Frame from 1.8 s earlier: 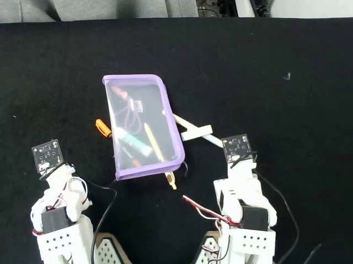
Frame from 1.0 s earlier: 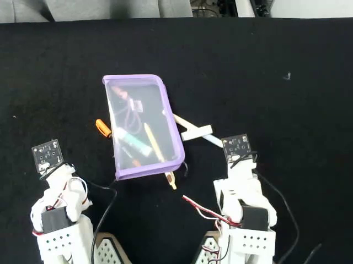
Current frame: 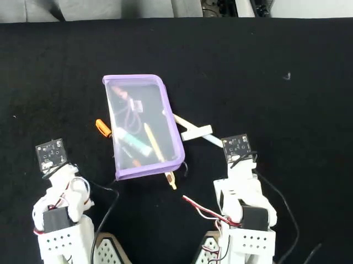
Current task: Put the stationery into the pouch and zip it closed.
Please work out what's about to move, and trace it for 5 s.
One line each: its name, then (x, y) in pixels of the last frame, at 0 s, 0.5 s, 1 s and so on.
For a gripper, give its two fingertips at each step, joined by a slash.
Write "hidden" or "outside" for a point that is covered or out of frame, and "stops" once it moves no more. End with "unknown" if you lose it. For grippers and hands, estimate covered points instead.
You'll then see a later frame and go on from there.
purple mesh zipper pouch: (143, 127) (143, 127) (143, 127) (143, 127) (143, 127) (146, 127) (149, 127) (158, 129) (158, 129) (160, 134) (162, 140)
left gripper: (57, 164)/(62, 163) (41, 148)/(47, 145) (32, 129)/(46, 123) (32, 94)/(65, 86) (51, 85)/(81, 74) (74, 90)/(99, 79) (88, 93)/(109, 83) (100, 96)/(116, 88) (100, 97)/(114, 90) (108, 99)/(120, 93) (118, 101)/(127, 96)

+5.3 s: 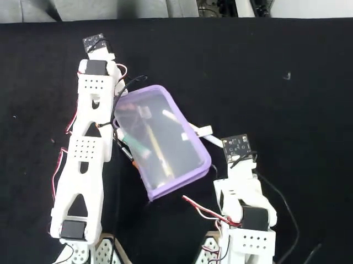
purple mesh zipper pouch: (163, 141) (145, 125) (115, 47) (169, 61) (179, 47) (197, 97) (200, 133) (204, 115) (189, 83) (190, 100) (199, 111)
left gripper: (119, 102)/(125, 98) (99, 79)/(106, 75) (85, 8)/(94, 5) (129, 2)/(139, 2) (179, 0)/(189, 0) (202, 17)/(211, 20) (213, 44)/(219, 50) (196, 27)/(204, 31) (174, 0)/(183, 0) (184, 13)/(192, 15) (194, 30)/(201, 35)
right gripper: (234, 160)/(240, 158) (234, 160)/(240, 158) (234, 160)/(240, 158) (234, 160)/(240, 158) (234, 160)/(240, 158) (234, 159)/(241, 157) (238, 157)/(248, 155) (286, 150)/(309, 146) (315, 136)/(340, 141) (314, 107)/(350, 117) (279, 92)/(329, 81)

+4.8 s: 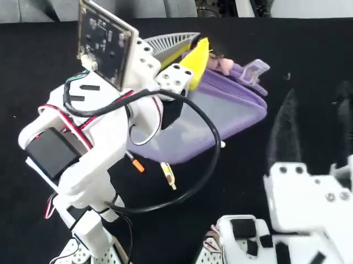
purple mesh zipper pouch: (194, 113) (207, 107) (196, 121) (185, 135) (179, 145) (189, 143) (200, 141) (204, 146) (196, 160) (204, 156) (227, 146)
left gripper: (200, 34)/(207, 38) (184, 25)/(192, 30) (188, 36)/(196, 41) (191, 46)/(199, 52) (194, 54)/(201, 60) (194, 49)/(202, 55) (195, 44)/(202, 50) (193, 43)/(204, 49) (190, 46)/(209, 54) (171, 35)/(217, 54) (125, 18)/(180, 32)
right gripper: (292, 89)/(345, 82) (259, 96)/(303, 79) (255, 96)/(298, 77) (252, 96)/(294, 75) (252, 103)/(290, 82) (264, 138)/(291, 122) (276, 172)/(293, 163) (288, 197)/(300, 193) (301, 209)/(316, 205) (291, 97)/(303, 93) (296, 14)/(309, 13)

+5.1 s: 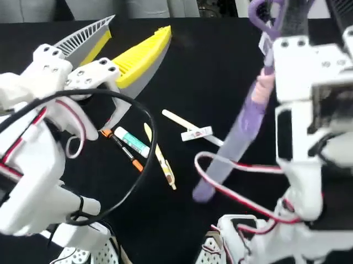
purple mesh zipper pouch: (233, 144) (208, 133) (200, 130) (205, 132) (212, 158) (201, 190) (199, 191) (186, 176) (159, 145) (141, 149) (122, 153)
left gripper: (115, 15)/(170, 26) (126, 38)/(169, 50) (135, 85)/(164, 108) (145, 148)/(157, 189) (146, 158)/(159, 194) (167, 183)/(170, 220) (185, 185)/(189, 220) (179, 174)/(178, 196) (139, 154)/(144, 175) (126, 153)/(133, 172) (113, 153)/(122, 169)
right gripper: (298, 0)/(312, 0) (274, 0)/(287, 0) (258, 0)/(269, 0) (247, 0)/(257, 0) (263, 59)/(271, 56) (239, 97)/(245, 92) (236, 101)/(242, 96) (243, 94)/(250, 89) (271, 61)/(279, 57) (268, 51)/(276, 46) (264, 40)/(274, 34)

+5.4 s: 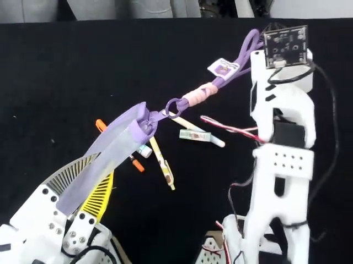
purple mesh zipper pouch: (108, 157) (113, 155) (119, 148) (126, 139) (138, 134) (175, 149) (211, 165) (222, 181) (231, 194) stops
left gripper: (103, 152)/(113, 167) (107, 147)/(119, 159) (112, 139)/(125, 151) (116, 131)/(133, 144) (115, 123)/(136, 138) (91, 120)/(121, 132) (68, 118)/(106, 127) (78, 124)/(114, 129) (85, 129)/(120, 123) (89, 138)/(112, 123) (93, 138)/(110, 126)
right gripper: (262, 32)/(272, 25) (243, 57)/(251, 54) (243, 50)/(251, 49) (256, 22)/(265, 22) (270, 1)/(281, 1) (294, 8)/(304, 7) (317, 15)/(327, 13) (288, 39)/(296, 37) (265, 58)/(272, 56) (262, 55)/(269, 52) (252, 45)/(259, 42)

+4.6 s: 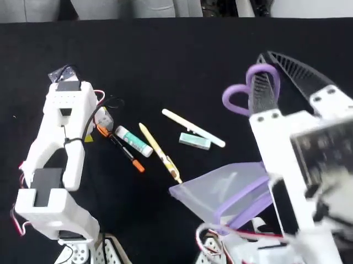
purple mesh zipper pouch: (231, 194) (230, 193) (227, 186) (220, 171) (216, 166) (216, 167) (217, 169) (217, 170) (217, 171) (214, 167) (207, 157)
orange-capped black marker: (120, 146) (120, 146) (113, 135) (112, 100) (137, 97) (169, 128) (173, 131) (172, 136) (192, 156) (200, 167) (181, 160)
left gripper: (89, 140)/(110, 125) (94, 138)/(110, 126) (92, 121)/(104, 112) (88, 79)/(98, 70) (109, 70)/(124, 66) (142, 104)/(163, 108) (145, 106)/(167, 112) (142, 110)/(167, 119) (172, 127)/(196, 144) (197, 144)/(212, 161) (188, 142)/(200, 156)
right gripper: (261, 54)/(268, 51) (250, 42)/(256, 40) (245, 28)/(253, 25) (233, 4)/(242, 2) (226, 0)/(234, 0) (226, 0)/(234, 0) (226, 0)/(234, 0) (225, 0)/(234, 0) (221, 0)/(229, 0) (222, 0)/(230, 0) (229, 0)/(238, 0)

